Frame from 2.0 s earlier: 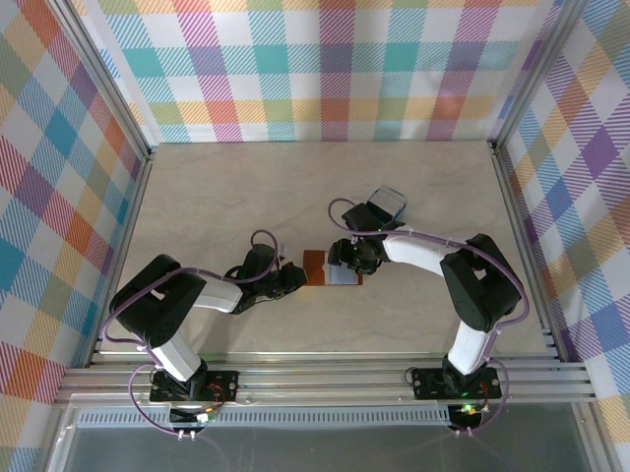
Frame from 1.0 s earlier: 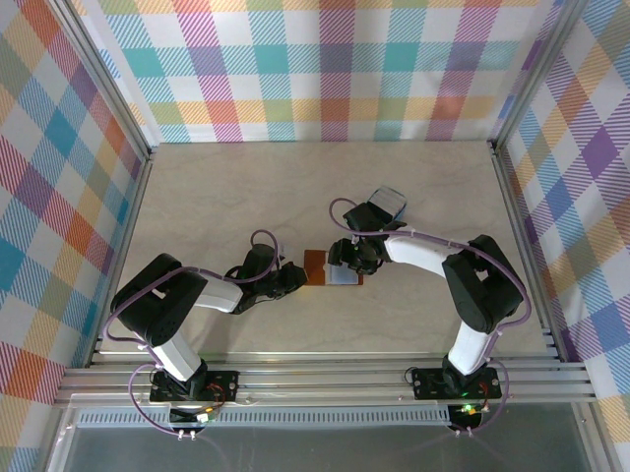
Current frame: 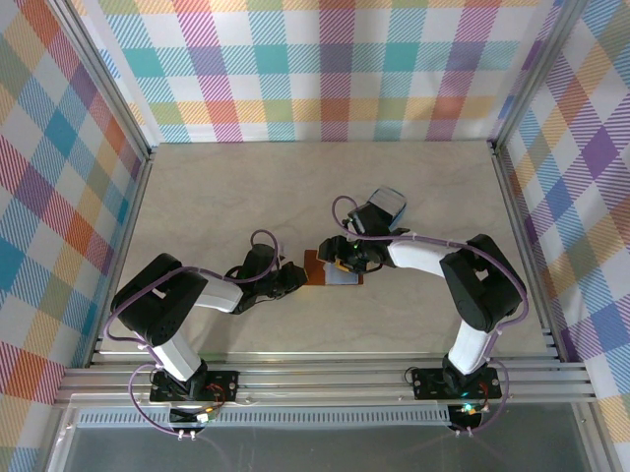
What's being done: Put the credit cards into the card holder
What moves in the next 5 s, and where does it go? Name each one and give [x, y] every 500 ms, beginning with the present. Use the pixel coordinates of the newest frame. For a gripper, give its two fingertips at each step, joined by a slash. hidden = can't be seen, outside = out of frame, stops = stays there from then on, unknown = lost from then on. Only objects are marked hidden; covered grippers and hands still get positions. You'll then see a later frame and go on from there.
robot's right gripper: [321, 258]/[337, 263] [331, 261]/[348, 266] [342, 263]/[361, 266] [341, 262]/[360, 266] [339, 261]/[358, 264] [338, 263]/[357, 265] [337, 263]/[356, 265] [325, 260]/[342, 265] [323, 262]/[341, 266] [335, 264]/[354, 267] [339, 260]/[359, 263]

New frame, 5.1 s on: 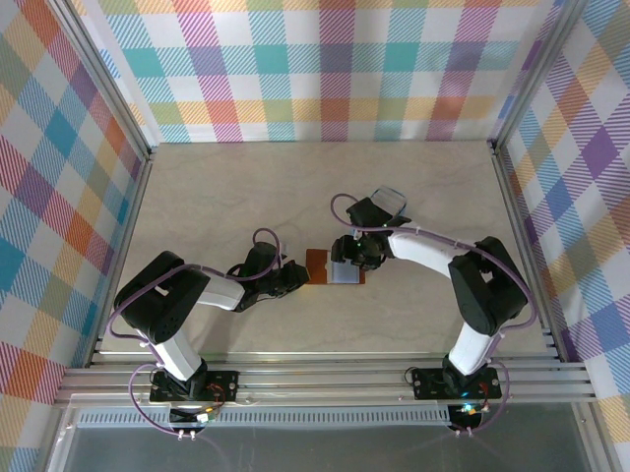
robot's left gripper: [309, 278]/[310, 277] [309, 278]/[310, 277] [309, 278]/[310, 277] [309, 278]/[310, 277] [309, 278]/[310, 277] [308, 277]/[310, 277] [300, 281]/[302, 280] [303, 266]/[309, 265] [312, 247]/[324, 247] [314, 237]/[326, 241] [310, 241]/[324, 247]
robot's right gripper: [338, 259]/[357, 261] [338, 262]/[358, 264] [334, 261]/[353, 263] [330, 256]/[349, 258] [320, 256]/[337, 258] [312, 258]/[329, 260] [320, 245]/[337, 246] [357, 235]/[378, 230] [377, 214]/[400, 205] [384, 211]/[404, 195] [379, 215]/[398, 191]

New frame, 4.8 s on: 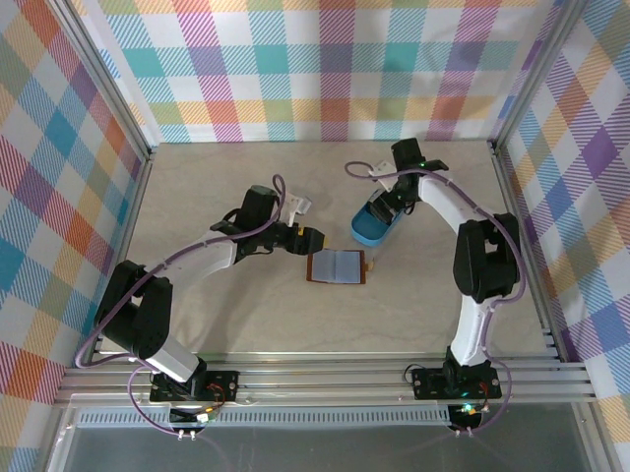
black credit card: [380, 211] hidden hidden hidden hidden hidden hidden hidden hidden [372, 225] [372, 225]

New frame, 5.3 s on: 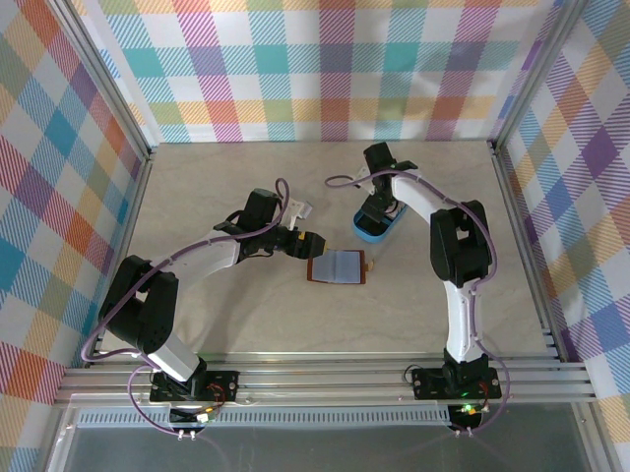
white credit card with pink pattern: [385, 208] [385, 208] [385, 208] [385, 207] [385, 207] [385, 207] [385, 207] [374, 201] [367, 227] [354, 253] [346, 254]
robot's left gripper: [309, 240]/[325, 246] [309, 240]/[325, 247] [309, 242]/[325, 248] [309, 240]/[325, 247] [309, 240]/[325, 247] [309, 240]/[325, 247] [309, 240]/[326, 247] [308, 232]/[324, 240] [295, 211]/[308, 206] [292, 231]/[301, 217] [304, 230]/[310, 217]
robot's right gripper: [378, 212]/[394, 185] [380, 210]/[395, 183] [381, 206]/[392, 186] [383, 200]/[392, 184] [384, 198]/[389, 190] [386, 197]/[387, 194] [384, 197]/[384, 197] [372, 190]/[372, 190] [362, 216]/[363, 215] [359, 252]/[359, 252] [352, 252]/[352, 251]

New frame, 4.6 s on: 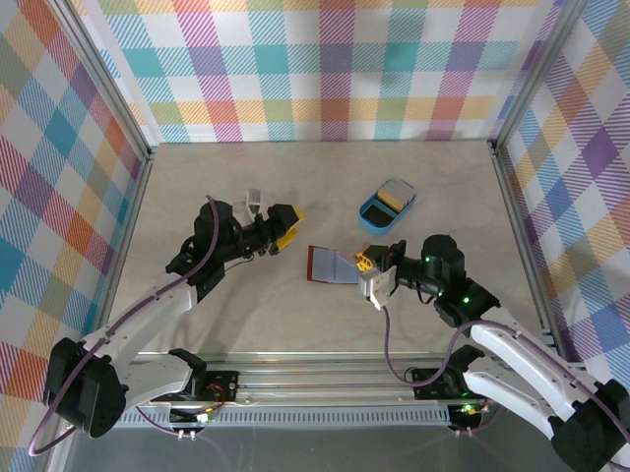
white credit card with pink pattern: [350, 258] [345, 253] [343, 248] [339, 243] [335, 236] [327, 221] [319, 214] [313, 216] [310, 214] [313, 208] [310, 218]
robot's left gripper: [295, 229]/[303, 215] [305, 228]/[311, 216] [323, 232]/[326, 221] [329, 239]/[332, 230] [329, 238]/[329, 237] [317, 222]/[317, 222] [305, 216]/[305, 216] [300, 219]/[300, 219] [300, 218]/[300, 218] [292, 226]/[300, 217] [289, 218]/[298, 212]
robot's right gripper: [357, 254]/[357, 254] [352, 251]/[352, 251] [348, 248]/[348, 248] [343, 243]/[343, 243] [336, 245]/[335, 234] [328, 247]/[341, 222] [317, 238]/[326, 236] [313, 231]/[319, 235] [309, 224]/[312, 229] [315, 222]/[315, 222] [312, 232]/[312, 232]

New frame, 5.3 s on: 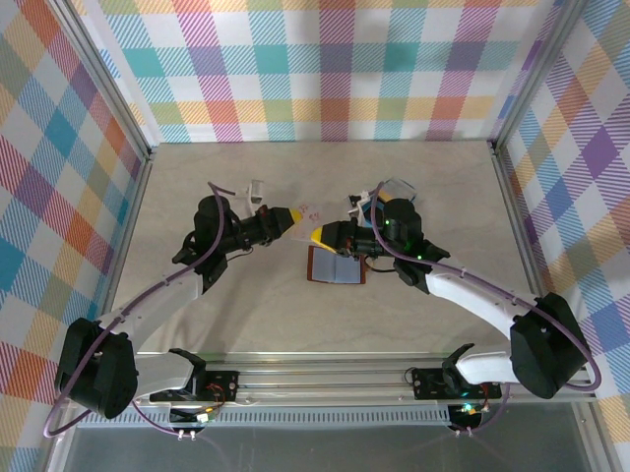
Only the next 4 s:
white credit card with pink pattern: [306, 222] [304, 229] [302, 229] [303, 225] [305, 225] [311, 229] [333, 257] [342, 268] [343, 266]
robot's left gripper: [300, 216]/[300, 215] [297, 224]/[297, 224] [295, 222]/[295, 222] [295, 219]/[295, 219] [297, 217]/[297, 217] [296, 226]/[301, 217] [296, 250]/[310, 236] [303, 265]/[318, 252] [310, 261]/[321, 252]
robot's right gripper: [312, 236]/[312, 236] [323, 222]/[329, 228] [320, 224]/[324, 229] [317, 224]/[320, 229] [315, 228]/[317, 231] [319, 231]/[319, 231] [344, 265]/[344, 265] [349, 270]/[349, 271] [351, 270]/[351, 271]

